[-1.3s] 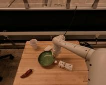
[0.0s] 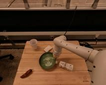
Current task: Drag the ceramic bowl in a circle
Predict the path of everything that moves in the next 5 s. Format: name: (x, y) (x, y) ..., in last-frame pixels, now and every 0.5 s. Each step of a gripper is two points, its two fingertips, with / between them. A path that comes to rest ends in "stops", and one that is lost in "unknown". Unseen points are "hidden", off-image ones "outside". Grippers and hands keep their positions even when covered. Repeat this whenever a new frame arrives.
green ceramic bowl: (47, 61) (47, 63) (44, 65) (40, 65) (36, 64) (37, 60) (39, 57) (45, 56) (47, 58) (46, 62) (44, 66)
red chili pepper: (27, 74) (27, 74) (27, 74) (26, 75) (25, 75) stops
robot's right gripper: (56, 60)/(55, 60) (56, 61)/(55, 61) (53, 63)/(53, 63) (48, 63)/(47, 63) (44, 61)/(43, 61) (43, 56)/(43, 56) (47, 54)/(46, 54) (53, 54)/(52, 54) (56, 58)/(55, 58) (57, 61)/(56, 61) (54, 64)/(54, 64)

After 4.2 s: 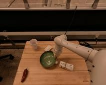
green ceramic bowl: (48, 59) (45, 63) (43, 67) (37, 69) (34, 66) (37, 63) (39, 59) (42, 57) (47, 58) (50, 62) (50, 63)
plastic bottle with white label: (65, 66) (66, 66) (67, 65) (67, 65) (67, 65) (67, 65) (67, 65) (67, 65) (67, 65) (67, 66) (68, 65)
robot's right gripper: (56, 59)/(56, 59) (57, 63)/(56, 63) (51, 65)/(50, 65) (45, 64)/(44, 65) (42, 61)/(41, 62) (41, 57)/(41, 57) (45, 54)/(45, 54) (51, 54)/(50, 55) (55, 57)/(55, 57) (58, 61)/(57, 61) (58, 64)/(57, 64)

